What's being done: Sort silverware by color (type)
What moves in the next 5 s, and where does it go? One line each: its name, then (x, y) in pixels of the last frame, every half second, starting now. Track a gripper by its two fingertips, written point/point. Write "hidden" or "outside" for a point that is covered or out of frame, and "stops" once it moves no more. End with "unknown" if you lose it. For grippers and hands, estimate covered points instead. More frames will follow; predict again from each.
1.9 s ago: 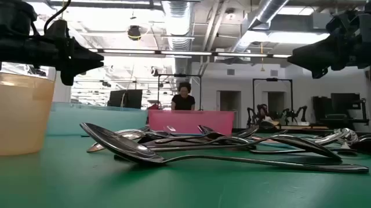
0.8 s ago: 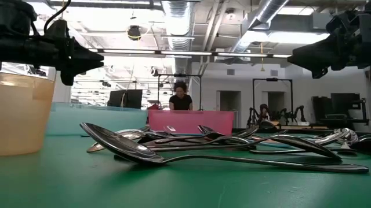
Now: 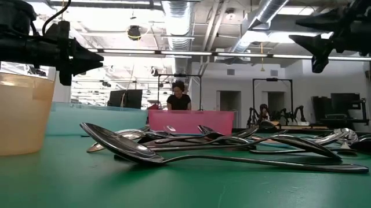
dark metal spoon: (239, 135) (239, 135) (239, 135) (239, 135) (239, 135) (239, 135) (239, 134) (238, 126) (201, 77) (109, 27) (19, 48)
robot's left gripper: (103, 64)/(104, 59) (99, 76)/(100, 72) (96, 22)/(96, 15) (89, 7)/(88, 0) (92, 22)/(92, 13) (90, 26)/(91, 16) (90, 26)/(91, 17) (91, 27)/(91, 18) (91, 27)/(92, 18) (93, 19)/(95, 10) (93, 14)/(95, 5)
robot's right gripper: (294, 24)/(288, 39) (297, 8)/(291, 25) (286, 27)/(288, 38) (277, 58)/(280, 61) (249, 105)/(248, 104) (247, 138)/(244, 135) (248, 143)/(247, 142) (246, 138)/(246, 138) (190, 64)/(190, 64) (109, 1)/(109, 2) outside

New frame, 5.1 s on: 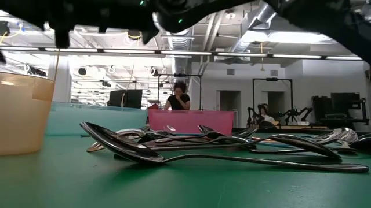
robot's right gripper: outside outside outside outside (225, 55)/(226, 56) (237, 97)/(238, 98) (222, 109)/(227, 113) (184, 106)/(194, 110) (171, 129)/(181, 129) (176, 138)/(187, 136) (183, 144)/(185, 143)

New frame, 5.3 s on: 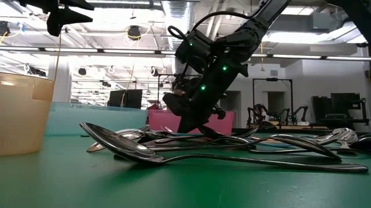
spoon with reddish-orange handle: (183, 136) (180, 129) (155, 92) (136, 36) (139, 24) (140, 16) (134, 25) (118, 35) (114, 50) (109, 66) (108, 69)
spoon with blue handle: (190, 133) (193, 131) (201, 135) stops
robot's left gripper: (93, 21)/(94, 11) (93, 21)/(94, 11) (93, 20)/(94, 11) (94, 11)/(95, 1) outside outside outside outside outside outside outside
robot's right gripper: (184, 145)/(184, 145) (175, 126)/(175, 126) (147, 86)/(147, 86) (132, 30)/(133, 30) (138, 11)/(138, 11) (140, 6)/(140, 6) (135, 24)/(135, 24) (117, 24)/(117, 24) (107, 49)/(107, 49) (107, 62)/(107, 62) (105, 64)/(105, 64)

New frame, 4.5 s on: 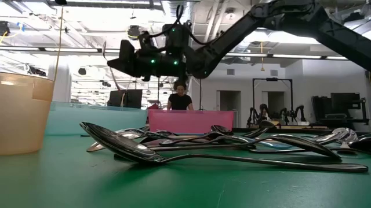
spoon with reddish-orange handle: (109, 66) (108, 69) (108, 72) (108, 67) (105, 76) (102, 89) (99, 101) hidden hidden hidden hidden
robot's right gripper: (107, 62)/(107, 62) (105, 64)/(105, 64) (105, 65)/(106, 65) (107, 63)/(107, 63) (95, 67)/(96, 67) (93, 86)/(93, 86) (94, 98)/(95, 98) (95, 99)/(99, 99) (132, 37)/(135, 39) (231, 36)/(232, 39) (296, 69)/(297, 73)

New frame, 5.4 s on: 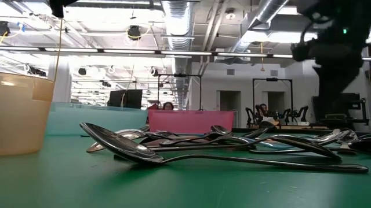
slim silver spoon: (332, 140) (332, 140) (332, 140) (330, 140) (326, 140) (322, 140) (317, 138) (308, 132) (300, 127) (269, 99) (210, 71)
robot's right gripper: (322, 107)/(326, 107) (335, 116)/(347, 113) (338, 125)/(354, 121) (336, 141)/(350, 136) (321, 131)/(336, 129) (316, 144)/(330, 141) (326, 147)/(331, 146) (324, 143)/(325, 143) (297, 126)/(298, 126) (269, 99)/(269, 99) (205, 66)/(205, 66)

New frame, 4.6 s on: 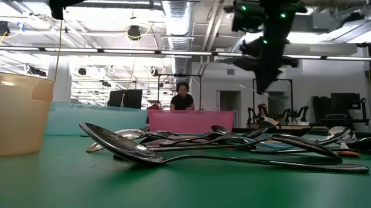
slim silver spoon: (263, 93) (197, 65) (195, 87) (195, 104) (196, 111) (196, 112) hidden hidden hidden hidden hidden
robot's left gripper: outside outside (92, 2)/outside (92, 3)/outside (92, 4)/outside (92, 4)/outside (92, 8)/outside (92, 3)/outside outside (93, 0)/outside (93, 1)/outside
robot's right gripper: (258, 93)/(258, 93) (193, 61)/(193, 62) (190, 97)/(190, 97) (193, 103)/(193, 103) (194, 109)/(194, 110) (194, 109)/(194, 110) (193, 109)/(196, 110) (196, 68)/(198, 69) (229, 9)/(230, 13) outside/(262, 3) (348, 47)/(339, 56)

